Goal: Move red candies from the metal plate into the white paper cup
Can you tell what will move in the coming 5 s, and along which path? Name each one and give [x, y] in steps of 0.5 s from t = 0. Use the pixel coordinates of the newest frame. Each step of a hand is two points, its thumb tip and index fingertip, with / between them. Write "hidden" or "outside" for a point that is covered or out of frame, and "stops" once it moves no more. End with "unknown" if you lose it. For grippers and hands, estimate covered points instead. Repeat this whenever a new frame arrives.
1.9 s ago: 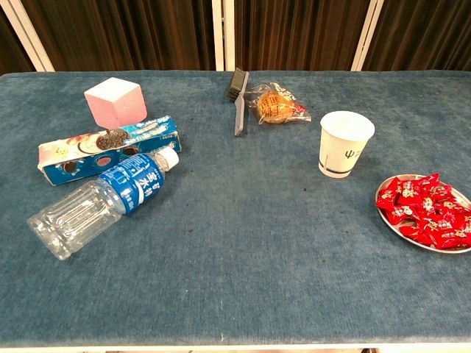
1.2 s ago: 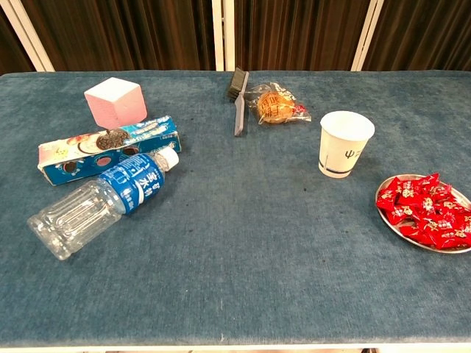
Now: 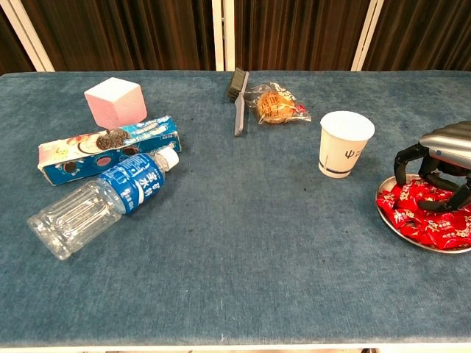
red wrapped candy: [411, 194] [419, 169] hidden hidden hidden hidden hidden hidden hidden hidden hidden
red wrapped candy: [386, 200] [388, 197] [388, 197] [388, 197] [388, 197] [386, 198] [387, 171] [369, 115] hidden hidden hidden
five-fingered robot hand: [419, 204]/[401, 185] [417, 175]/[416, 158] [377, 132]/[372, 120] [383, 126]/[366, 109] [399, 167]/[379, 147] [396, 201]/[383, 186] [391, 176]/[384, 163] [374, 120]/[367, 106] [371, 105]/[356, 85] [437, 155]/[416, 134] [436, 186]/[418, 168]

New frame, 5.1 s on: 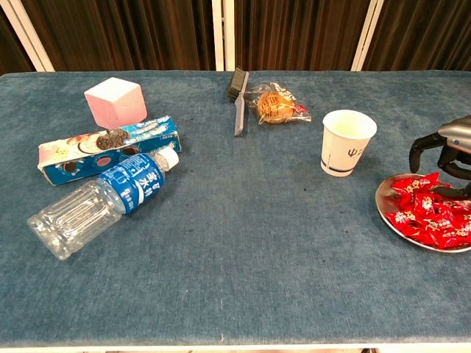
red wrapped candy: [425, 182] [421, 185] [397, 140] [367, 104] hidden hidden hidden hidden hidden hidden hidden
red wrapped candy: [404, 188] [397, 192] [397, 192] [397, 192] [397, 192] [397, 192] [397, 192] [397, 190] [385, 150] [355, 108] [353, 132]
five-fingered robot hand: [431, 190]/[414, 172] [421, 193]/[412, 178] [398, 146]/[390, 133] [378, 117]/[366, 101] [398, 132]/[379, 112] [412, 185]/[391, 162] [411, 201]/[392, 179] [404, 200]/[395, 180] [391, 161]/[385, 142] [364, 111]/[355, 93] [391, 130]/[374, 109]

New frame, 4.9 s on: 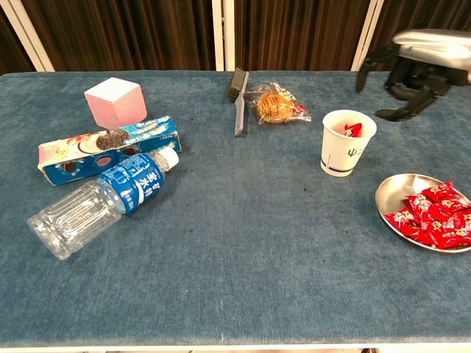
red wrapped candy: [421, 207] [421, 207] [419, 204] [418, 174] [392, 103] [349, 118] [342, 128] [339, 135] stops
red wrapped candy: [400, 218] [400, 218] [400, 218] [402, 213] [405, 211] [405, 211] [405, 211] [405, 211] [405, 211] [407, 183] [365, 142]
five-fingered robot hand: [375, 113]/[358, 92] [455, 197]/[434, 177] [425, 213]/[405, 193] [413, 183]/[412, 171] [386, 111]/[385, 99] [359, 129]/[350, 118] [400, 185]/[381, 162] [425, 221]/[404, 192] [417, 224]/[399, 200] [402, 191]/[399, 175] [365, 147]/[360, 133]

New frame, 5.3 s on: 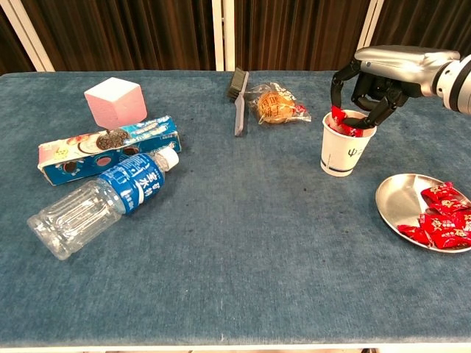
red wrapped candy: [339, 118] [342, 133] [342, 137] [342, 137] [342, 137] [342, 137] hidden hidden hidden hidden hidden
red wrapped candy: [439, 192] [439, 192] [439, 192] [438, 192] [432, 169] [384, 125] [351, 116] [343, 133] stops
red wrapped candy: [449, 207] [449, 207] [449, 207] [449, 208] [448, 208] [448, 207] [448, 207] [448, 207] [448, 207] [447, 208] [444, 190]
five-fingered robot hand: [342, 121]/[336, 107] [415, 146]/[397, 125] [459, 182]/[439, 159] [449, 197]/[436, 179] [436, 173]/[433, 161] [388, 126]/[390, 118] [383, 121]/[379, 107] [422, 144]/[405, 119] [459, 204]/[442, 179] [456, 214]/[437, 192] [449, 199]/[432, 181]

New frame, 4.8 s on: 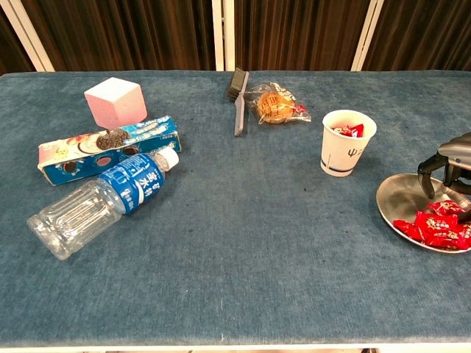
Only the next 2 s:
red wrapped candy: [445, 208] [442, 164] [364, 100] [346, 111] [339, 115]
five-fingered robot hand: [453, 217]/[431, 198] [442, 173]/[433, 157] [359, 110]/[357, 93] [356, 110]/[345, 94] [416, 102]/[401, 82]

